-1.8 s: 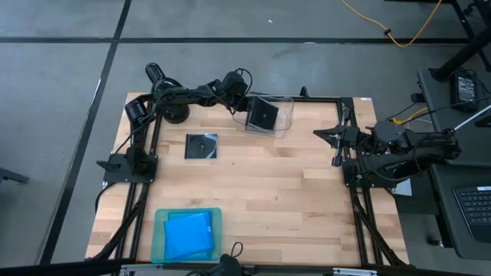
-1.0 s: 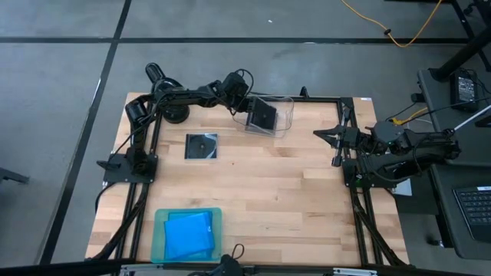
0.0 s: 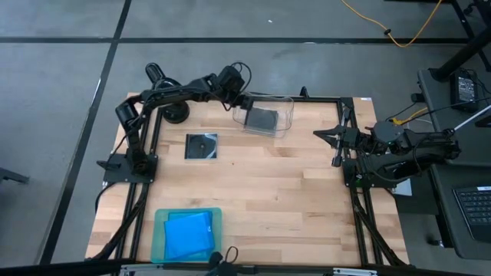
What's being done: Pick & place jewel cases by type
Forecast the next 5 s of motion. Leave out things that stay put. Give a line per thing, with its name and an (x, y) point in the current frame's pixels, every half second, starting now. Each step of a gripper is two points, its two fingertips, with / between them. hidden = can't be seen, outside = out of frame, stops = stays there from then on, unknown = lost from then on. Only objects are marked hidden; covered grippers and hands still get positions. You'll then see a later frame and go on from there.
black CD jewel case: (201, 146) (201, 146) (201, 146) (201, 146) (201, 146) (201, 146) (201, 146) (201, 146) (201, 146) (206, 149) (221, 161)
robot's left gripper: (248, 105)/(252, 106) (255, 95)/(259, 97) (235, 111)/(240, 115) (208, 146)/(212, 150) (197, 147)/(197, 147) (198, 149)/(198, 149) (205, 158)/(205, 158) (219, 166)/(219, 166) (207, 155)/(207, 155) (208, 155)/(208, 155) (221, 170)/(221, 170)
robot's right gripper: (313, 133)/(313, 133) (313, 133)/(313, 133) (314, 135)/(314, 135) (313, 135)/(313, 135) (314, 139)/(314, 139) (311, 144)/(311, 144) (304, 150)/(304, 150) (300, 155)/(300, 155) stops

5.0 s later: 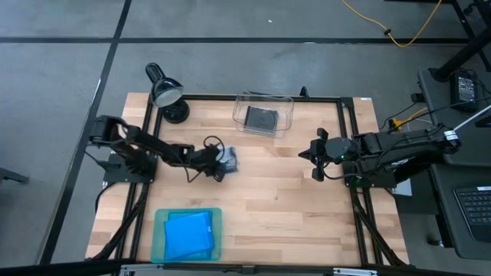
black CD jewel case: (221, 161) (241, 171) (248, 176) (248, 176) (248, 176) (248, 176) (248, 176) (251, 176) (250, 172) stops
robot's left gripper: (221, 170)/(221, 170) (248, 186)/(248, 186) (249, 174)/(249, 174) (228, 170)/(228, 170) (225, 180)/(227, 181) (224, 176)/(230, 178) (227, 177)/(234, 178) (234, 177)/(241, 178) (236, 170)/(243, 171) (238, 165)/(245, 166) (244, 165)/(250, 167)
robot's right gripper: (299, 155)/(299, 155) (298, 156)/(298, 156) (293, 164)/(293, 163) (280, 182)/(280, 182) (277, 185)/(277, 185) (272, 172)/(272, 172) (268, 173)/(268, 173) stops

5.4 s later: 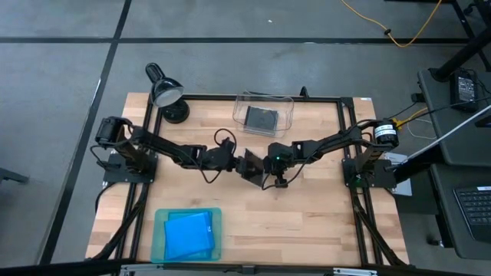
black CD jewel case: (254, 168) (251, 170) (247, 163) (243, 154) (236, 137) (229, 136) (225, 131) (222, 127) (220, 125) (223, 130) (225, 136)
robot's left gripper: (247, 162)/(252, 164) (243, 167)/(245, 168) (243, 169)/(244, 169) (235, 153)/(235, 153) (224, 135)/(224, 136) (214, 135)/(214, 136) (201, 127)/(201, 128) (202, 126)/(203, 128) (208, 131)/(208, 131) (208, 136)/(209, 137) (211, 133)/(211, 134)
robot's right gripper: (266, 174)/(266, 174) (266, 174)/(266, 174) (269, 173)/(269, 173) (271, 152)/(271, 152) (272, 142)/(272, 142) (271, 144)/(271, 144) (268, 142)/(268, 142) stops

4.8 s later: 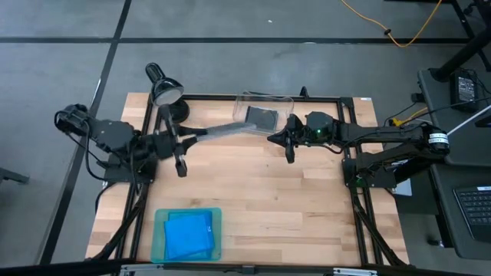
black CD jewel case: (225, 131) (226, 144) (232, 142) (249, 121) (262, 107) (267, 115) (264, 116) (262, 117) (255, 117) stops
robot's left gripper: (208, 132)/(209, 133) (212, 150)/(212, 150) (216, 139)/(216, 139) (242, 118)/(243, 118) (254, 106)/(255, 106) (261, 113)/(262, 113) (259, 112)/(261, 112) (257, 112)/(261, 113) (242, 100)/(246, 101) (243, 118)/(245, 122) (206, 142)/(206, 142)
robot's right gripper: (268, 139)/(268, 139) (268, 139)/(268, 139) (271, 139)/(271, 139) (290, 139)/(290, 139) (299, 141)/(299, 141) (303, 141)/(303, 141) stops

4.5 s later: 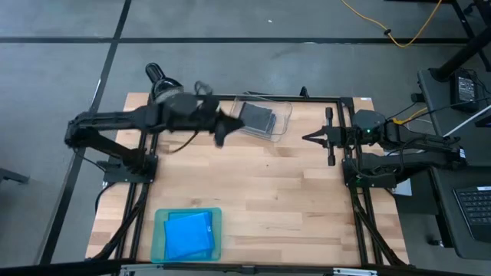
robot's left gripper: (243, 118)/(245, 122) (206, 142)/(206, 142) (195, 161)/(195, 161) stops
robot's right gripper: (303, 139)/(303, 138) (302, 139)/(302, 138) (304, 140)/(304, 140) (306, 139)/(306, 139) (314, 138)/(314, 138) (316, 152)/(316, 152) (308, 155)/(308, 155) stops

